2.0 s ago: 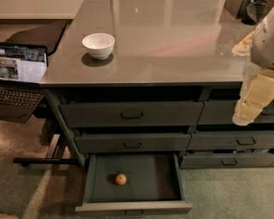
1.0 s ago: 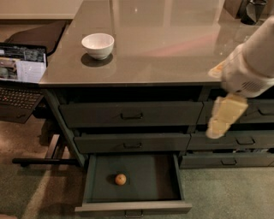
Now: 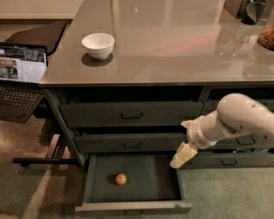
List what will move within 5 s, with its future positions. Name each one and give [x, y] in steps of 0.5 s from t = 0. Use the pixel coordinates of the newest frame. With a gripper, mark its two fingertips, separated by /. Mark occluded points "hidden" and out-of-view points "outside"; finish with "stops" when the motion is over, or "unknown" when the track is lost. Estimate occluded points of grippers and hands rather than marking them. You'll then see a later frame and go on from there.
robot gripper: [182, 124]/[173, 166] [174, 136]/[164, 175] [163, 146]/[154, 183] [155, 151]/[147, 187] [149, 155]/[142, 189] [145, 158]/[139, 190] [138, 162]/[132, 192] [132, 165]/[124, 195] [128, 165]/[118, 195] [126, 164]/[114, 193] [125, 162]/[114, 192]

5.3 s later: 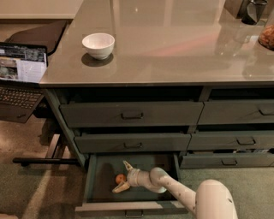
orange: [121, 179] [121, 179] [121, 179] [121, 178] [121, 178] [122, 178] [124, 176] [128, 174] [136, 168] [146, 159] [158, 141]
robot gripper: [124, 161]/[113, 192] [124, 161]/[114, 191] [123, 162]/[114, 192] [119, 168]/[114, 185] [118, 170]/[115, 182] [118, 171]/[115, 182] [120, 170]/[118, 181] [123, 168]/[122, 180] [129, 162]/[129, 175] [138, 153]/[140, 167] [150, 135]/[152, 150]

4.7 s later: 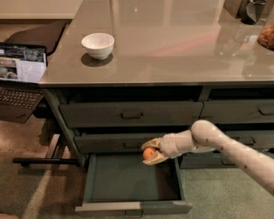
orange: [150, 154] [161, 135] [169, 115] [175, 110] [181, 106] [172, 90] [163, 79] [161, 74] [159, 70] [158, 65] [155, 62]
robot gripper: [142, 148]/[144, 162] [153, 128]/[154, 143] [161, 108]/[161, 123] [166, 103]/[166, 118] [172, 98]/[172, 114] [163, 81]/[163, 98] [155, 71]/[153, 87] [154, 66]/[151, 80] [154, 61]/[149, 74] [153, 56]/[147, 68] [151, 52]/[143, 64]

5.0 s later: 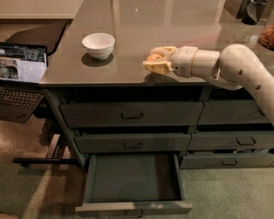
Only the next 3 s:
orange: [155, 62] [152, 57] [149, 54] [145, 53] [143, 53] [142, 54] [141, 58]
robot gripper: [151, 52]/[143, 64] [149, 48]/[140, 59] [146, 45]/[137, 55] [142, 44]/[133, 54] [140, 44]/[131, 54] stops

